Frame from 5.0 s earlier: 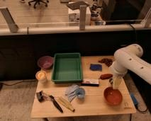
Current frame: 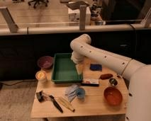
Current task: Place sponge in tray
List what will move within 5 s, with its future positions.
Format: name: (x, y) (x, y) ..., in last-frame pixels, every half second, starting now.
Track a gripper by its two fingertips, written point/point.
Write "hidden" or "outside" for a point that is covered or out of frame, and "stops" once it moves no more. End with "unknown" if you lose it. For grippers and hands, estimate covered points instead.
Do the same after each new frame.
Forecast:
robot gripper: (80, 75)/(81, 71) (81, 72)/(82, 68) (84, 70)/(85, 66) (92, 70)/(93, 66) (95, 70)/(96, 66) (95, 70)/(96, 66) (95, 71)/(96, 67) (95, 71)/(96, 67) (95, 72)/(97, 67) stops

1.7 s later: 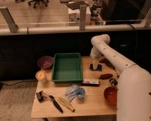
robot gripper: (95, 69)/(96, 65) (95, 70)/(96, 66) (95, 71)/(96, 66) (95, 71)/(96, 67) (95, 72)/(97, 67) (95, 72)/(97, 68) (95, 73)/(97, 68) (96, 73)/(97, 68) (96, 72)/(97, 68) stops

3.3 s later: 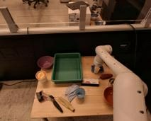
blue sponge: (97, 69) (97, 68) (98, 68) (98, 67) (98, 67) (98, 66) (98, 66) (98, 65) (98, 65) stops
robot gripper: (96, 73)/(97, 68) (96, 72)/(97, 68) (96, 72)/(97, 67) (96, 71)/(97, 67) (96, 71)/(97, 67) (96, 70)/(97, 66) (96, 70)/(97, 66) (96, 69)/(97, 65) (96, 69)/(97, 65) stops

